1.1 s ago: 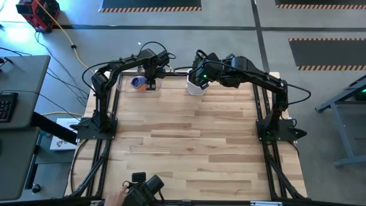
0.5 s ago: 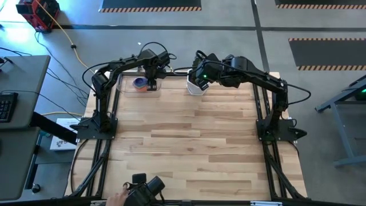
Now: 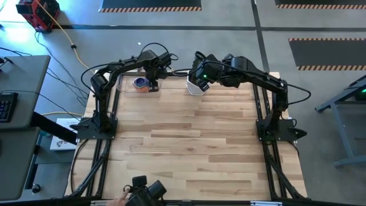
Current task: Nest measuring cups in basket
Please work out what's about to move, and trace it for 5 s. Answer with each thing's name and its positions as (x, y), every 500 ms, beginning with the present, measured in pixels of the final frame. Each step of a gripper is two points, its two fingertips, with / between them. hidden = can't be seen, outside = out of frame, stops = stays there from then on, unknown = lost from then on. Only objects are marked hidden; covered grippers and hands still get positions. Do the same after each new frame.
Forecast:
robot's left gripper: (151, 80)/(151, 86) (152, 75)/(155, 81) (158, 83)/(160, 90) (146, 103)/(148, 110) (141, 107)/(142, 112) (143, 112)/(145, 117) (144, 112)/(145, 119) (144, 112)/(145, 118) (143, 110)/(144, 117) (144, 118)/(144, 126) (146, 116)/(145, 123)
robot's right gripper: (209, 71)/(212, 69) (213, 69)/(215, 67) (233, 82)/(236, 80) (225, 96)/(226, 94) (223, 105)/(224, 103) (228, 106)/(228, 104) (232, 106)/(232, 104) (228, 112)/(229, 109) (228, 115)/(228, 113) stops

